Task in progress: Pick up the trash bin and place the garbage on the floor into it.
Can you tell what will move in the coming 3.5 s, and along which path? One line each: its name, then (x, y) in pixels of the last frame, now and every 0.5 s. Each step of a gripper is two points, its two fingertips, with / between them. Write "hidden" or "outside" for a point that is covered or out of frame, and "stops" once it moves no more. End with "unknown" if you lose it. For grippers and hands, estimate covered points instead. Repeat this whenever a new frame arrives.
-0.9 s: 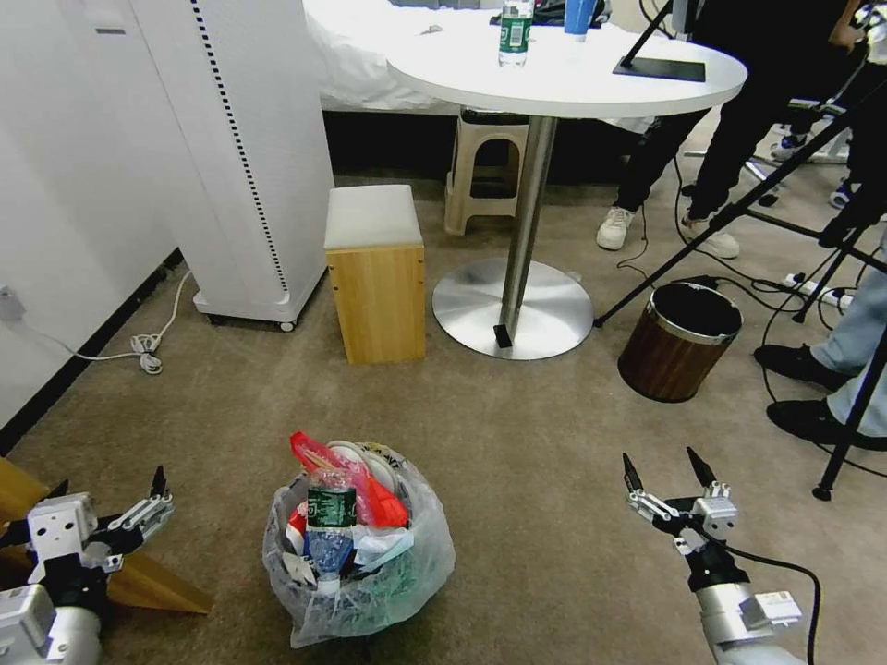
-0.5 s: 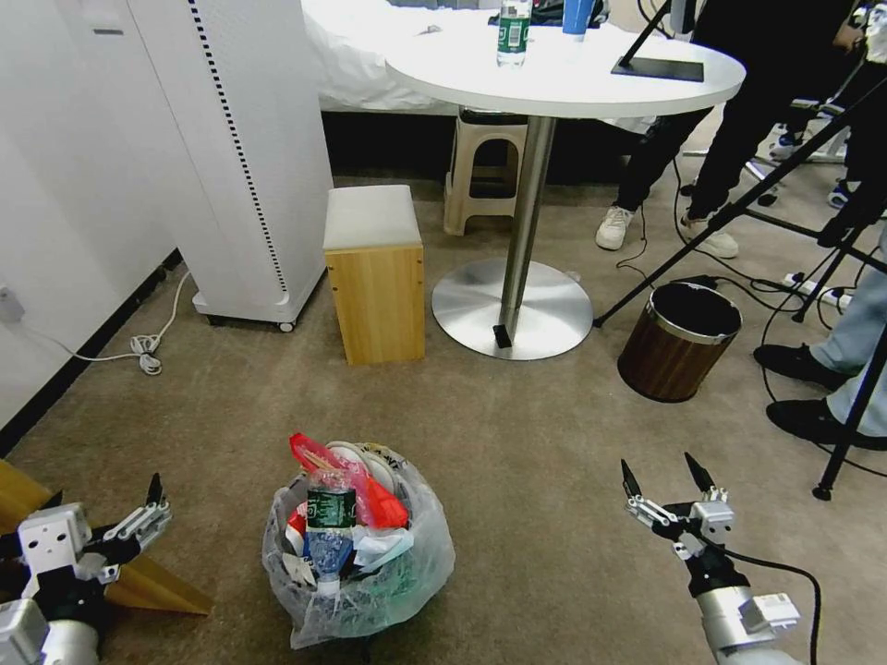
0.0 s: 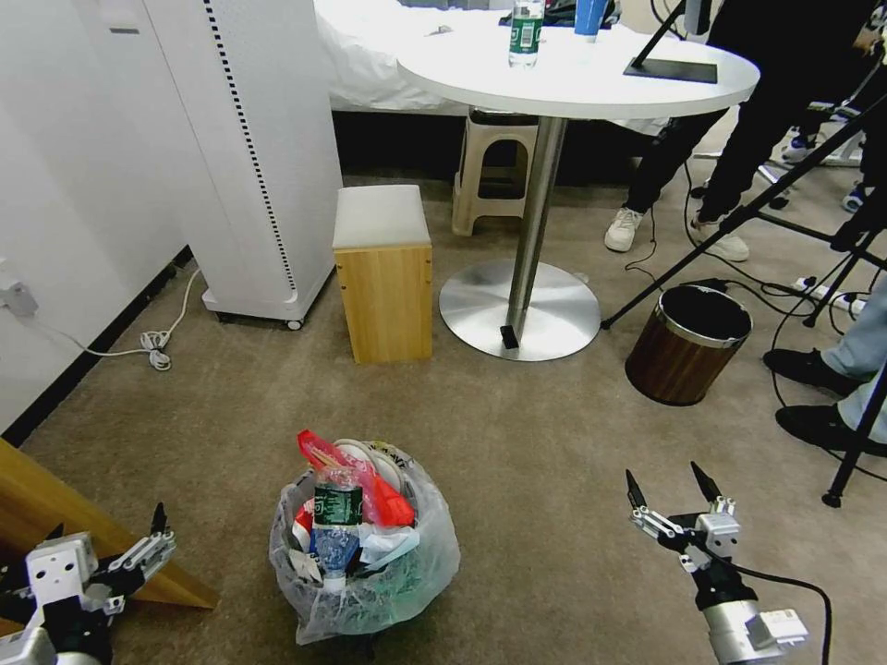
robot's right gripper: (693, 466)/(628, 474) (713, 475)/(645, 480) (724, 478)/(653, 482) (711, 490)/(642, 493) stops

